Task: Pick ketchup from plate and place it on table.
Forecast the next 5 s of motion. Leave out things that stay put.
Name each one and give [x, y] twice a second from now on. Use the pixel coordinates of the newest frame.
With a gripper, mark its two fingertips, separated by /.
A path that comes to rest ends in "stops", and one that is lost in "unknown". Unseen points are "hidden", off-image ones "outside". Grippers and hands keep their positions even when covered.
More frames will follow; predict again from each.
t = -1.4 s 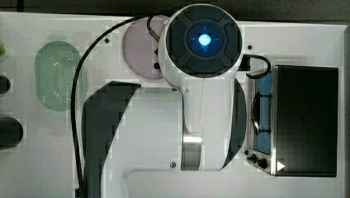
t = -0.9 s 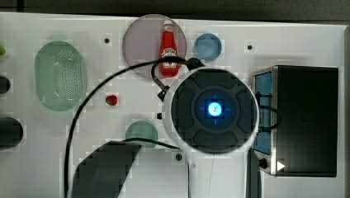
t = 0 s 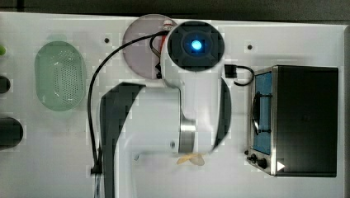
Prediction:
red ketchup bottle: [169, 51] hidden hidden hidden hidden hidden hidden hidden hidden [193, 81] hidden
gripper: [193, 99]/[168, 78] [186, 87]/[161, 73] [187, 74]/[162, 67] [184, 67]/[161, 62] [180, 59]/[158, 56] [178, 60]/[157, 58] [174, 56]/[160, 54] [173, 60]/[158, 58] [187, 55]/[166, 52] [204, 83]/[184, 77] [193, 126]/[177, 121]

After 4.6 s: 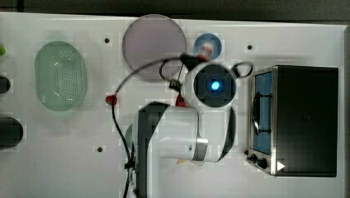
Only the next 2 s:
red ketchup bottle: [193, 81] hidden [187, 107] [186, 105] hidden
orange slice: hidden [199, 80] [200, 75] [201, 72] hidden
gripper: [201, 96]/[183, 90] [192, 130]/[177, 125] [195, 118]/[176, 112] [197, 100]/[173, 92] [194, 89]/[166, 71]

